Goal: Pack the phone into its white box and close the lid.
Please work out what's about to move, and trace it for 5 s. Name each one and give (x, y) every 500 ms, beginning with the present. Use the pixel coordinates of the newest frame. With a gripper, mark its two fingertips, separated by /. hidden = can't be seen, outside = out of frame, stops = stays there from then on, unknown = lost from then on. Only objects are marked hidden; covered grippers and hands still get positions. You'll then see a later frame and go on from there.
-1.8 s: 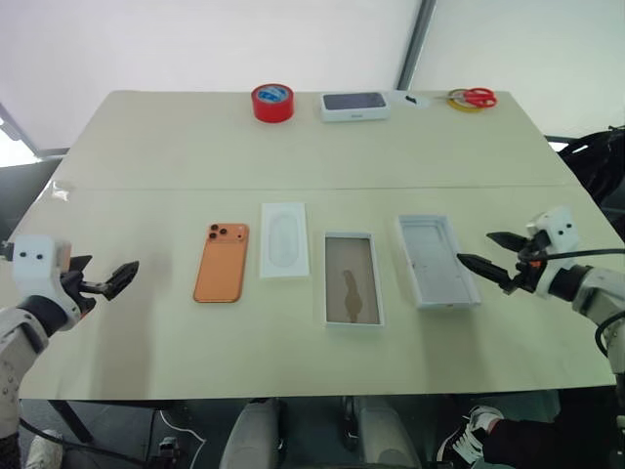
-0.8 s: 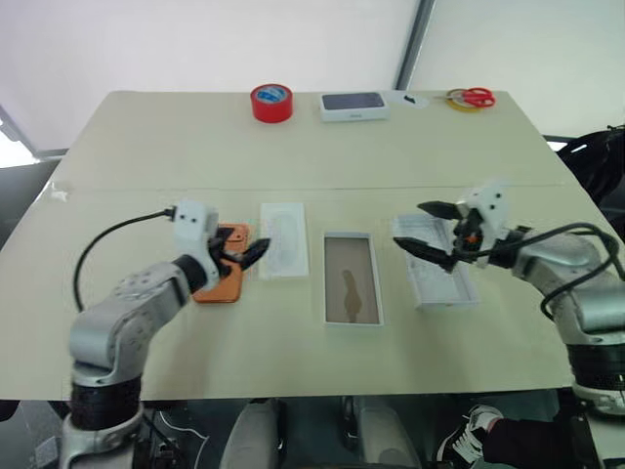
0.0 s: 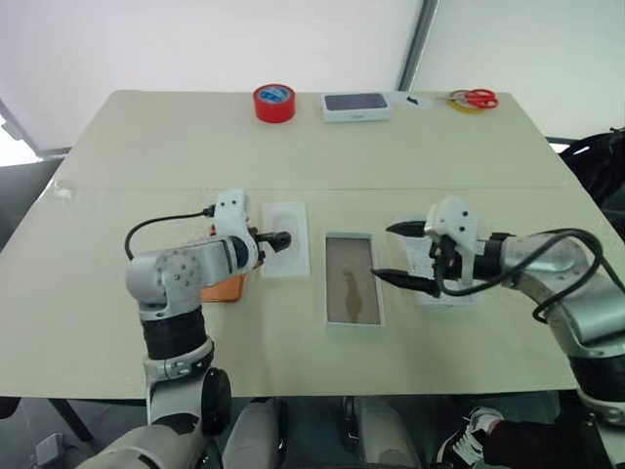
white paper insert: (285, 239) (294, 239) (289, 231) (285, 227) (291, 228) (296, 230) (298, 243) (300, 248) stops
white box base: (353, 279) (353, 279) (353, 279) (344, 274) (324, 263) (304, 252) stops
left gripper: (290, 237)/(270, 241) (285, 247)/(277, 245) (281, 235)/(274, 233) (276, 228)/(271, 228) (277, 228)/(274, 232) (278, 228)/(277, 235) (280, 241)/(281, 249) (302, 237)/(290, 247) (285, 207)/(274, 216) (233, 260)/(203, 246) (223, 287)/(189, 264)
right gripper: (371, 272)/(386, 230) (364, 307)/(372, 260) (353, 321)/(363, 283) (351, 312)/(361, 281) (361, 278)/(371, 250) (371, 243)/(381, 218) (375, 247)/(385, 223) (370, 251)/(381, 227) (342, 227)/(346, 220) (300, 230)/(302, 225) (290, 234)/(292, 229)

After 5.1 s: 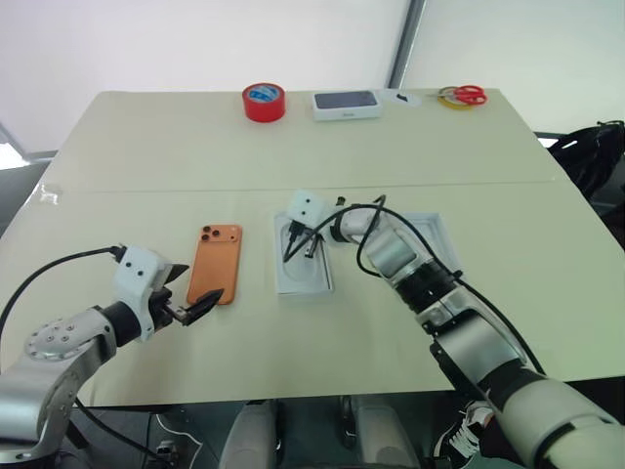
orange phone: (221, 263) (218, 264) (215, 265) (218, 264) (220, 261) (232, 251) (252, 235) (272, 220) (301, 234) (310, 242) (308, 247)
left gripper: (224, 290)/(189, 267) (213, 276)/(189, 269) (203, 263)/(189, 270) (223, 261)/(200, 271) (230, 262)/(212, 270) (241, 252)/(226, 261) (258, 237)/(245, 247) (275, 223)/(265, 234) (303, 236)/(293, 246) (313, 244)/(302, 252) (304, 237)/(292, 247)
right gripper: (290, 234)/(292, 230) (268, 252)/(270, 247) (246, 269)/(248, 264) (234, 275)/(237, 269) (233, 276)/(236, 270) (256, 260)/(259, 255) (295, 233)/(297, 229) (333, 206)/(335, 203) (362, 215)/(364, 212) (367, 228)/(369, 225) (366, 231)/(368, 228)

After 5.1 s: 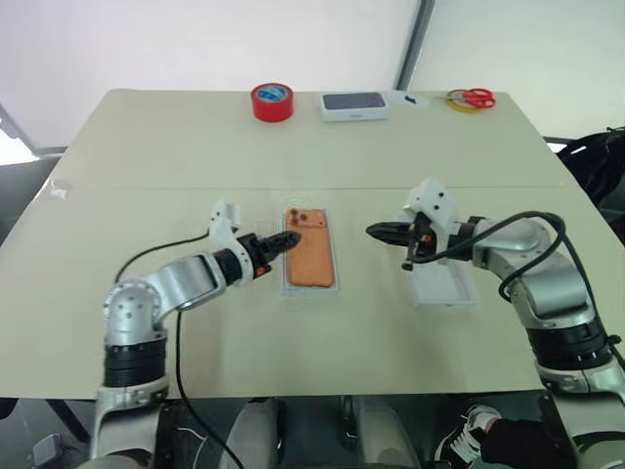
orange phone: (308, 248) (308, 248) (317, 251) (361, 265) (393, 279) (398, 282) stops
white box base: (310, 251) (310, 251) (318, 254) (362, 267) (394, 282) (399, 285) stops
white box lid with orange phone picture: (438, 261) (438, 261) (439, 261) (441, 262) (455, 266) (464, 266) (469, 266) (468, 264) (445, 251) (366, 223) (340, 253)
left gripper: (302, 235)/(289, 245) (283, 242)/(276, 248) (289, 252)/(285, 256) (334, 264)/(330, 268) (363, 279)/(359, 283) (355, 273)/(351, 277) (333, 258)/(330, 262) (335, 281)/(333, 284) (328, 289)/(325, 292) (296, 265)/(293, 269) (310, 254)/(307, 258)
right gripper: (365, 232)/(367, 228) (346, 240)/(348, 236) (343, 249)/(345, 244) (387, 263)/(389, 257) (417, 277)/(419, 271) (430, 273)/(437, 263) (441, 262)/(459, 244) (439, 269)/(450, 258) (423, 261)/(428, 257) (355, 230)/(359, 226) (328, 250)/(331, 246)

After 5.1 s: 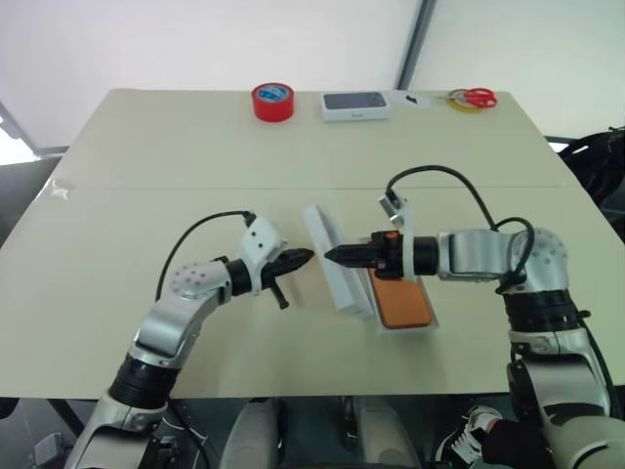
white box lid with orange phone picture: (338, 262) (375, 257) (366, 272) (366, 272) (380, 275) (391, 278) (401, 280) stops
left gripper: (314, 252)/(311, 256) (365, 248)/(362, 252) (361, 235)/(357, 239) (337, 261)/(334, 265) (349, 267)/(347, 271) (358, 270)/(355, 274) (366, 274)/(363, 277) (366, 264)/(363, 267) (362, 236)/(359, 239) (354, 234)/(351, 238) (245, 233)/(242, 238)
right gripper: (324, 256)/(327, 253) (388, 228)/(391, 225) (429, 235)/(432, 231) (401, 256)/(404, 250) (410, 258)/(412, 252) (418, 263)/(420, 257) (426, 267)/(428, 261) (423, 261)/(425, 256) (436, 260)/(438, 257) (417, 273)/(420, 270) (430, 234)/(433, 231)

